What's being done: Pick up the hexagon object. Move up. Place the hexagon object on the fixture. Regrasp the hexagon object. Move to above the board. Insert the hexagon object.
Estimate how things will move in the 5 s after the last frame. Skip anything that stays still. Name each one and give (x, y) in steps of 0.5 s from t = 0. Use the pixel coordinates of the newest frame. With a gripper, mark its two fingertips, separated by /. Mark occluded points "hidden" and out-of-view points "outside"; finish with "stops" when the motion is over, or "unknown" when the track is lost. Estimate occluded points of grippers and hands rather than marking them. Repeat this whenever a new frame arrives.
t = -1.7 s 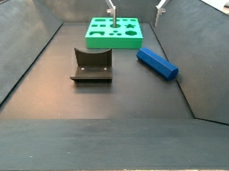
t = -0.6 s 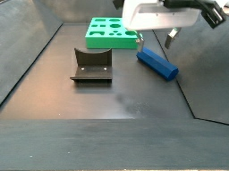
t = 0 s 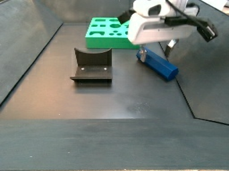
blue hexagonal prism: (157, 64) (158, 64) (159, 62) (160, 58) (161, 54) (164, 47) (167, 32) (171, 18) (169, 8) (159, 4) (147, 2)
gripper: (144, 60)/(164, 56) (146, 69)/(165, 64) (151, 67)/(159, 65) (151, 67)/(160, 65) (152, 62)/(160, 61) (153, 53)/(162, 51) (155, 42)/(164, 41) (159, 28)/(169, 27) (161, 15)/(172, 14) (149, 12)/(162, 12) (136, 10)/(149, 10)

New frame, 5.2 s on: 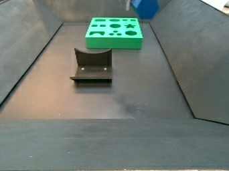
blue hexagonal prism: (142, 1) (130, 7) (117, 13) (107, 15) (95, 15) (94, 31) (93, 46) (93, 52) stops
gripper: (131, 10)/(144, 10) (119, 13)/(133, 13) (109, 16)/(122, 16) (99, 15)/(112, 16) (88, 15)/(102, 16) (87, 28)/(100, 28) (87, 48)/(99, 48) (87, 54)/(98, 54) (79, 51)/(104, 51) (76, 34)/(103, 33) (73, 15)/(102, 13)

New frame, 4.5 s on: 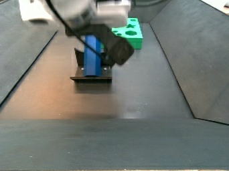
blue hexagonal prism: (92, 52) (92, 52) (92, 52) (92, 52) (92, 52) (92, 52) (92, 52) (92, 52) (92, 52) (93, 52) (93, 47)
gripper: (76, 34)/(103, 33) (73, 15)/(102, 13) outside outside outside outside outside outside (78, 19)/(107, 16) (80, 37)/(106, 35) (87, 42)/(98, 41)

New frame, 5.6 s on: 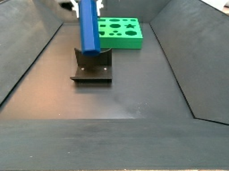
blue hexagonal prism: (89, 26) (87, 6) (84, 2) hidden hidden hidden hidden (132, 1) (132, 3) (132, 11) (132, 15)
gripper: (83, 20)/(96, 19) outside outside outside outside outside outside outside outside outside (128, 1)/(137, 2)

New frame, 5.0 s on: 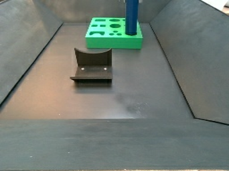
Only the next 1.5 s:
gripper: (128, 1)/(137, 2) (128, 2)/(137, 3) (130, 2)/(139, 3) (127, 7)/(135, 8)

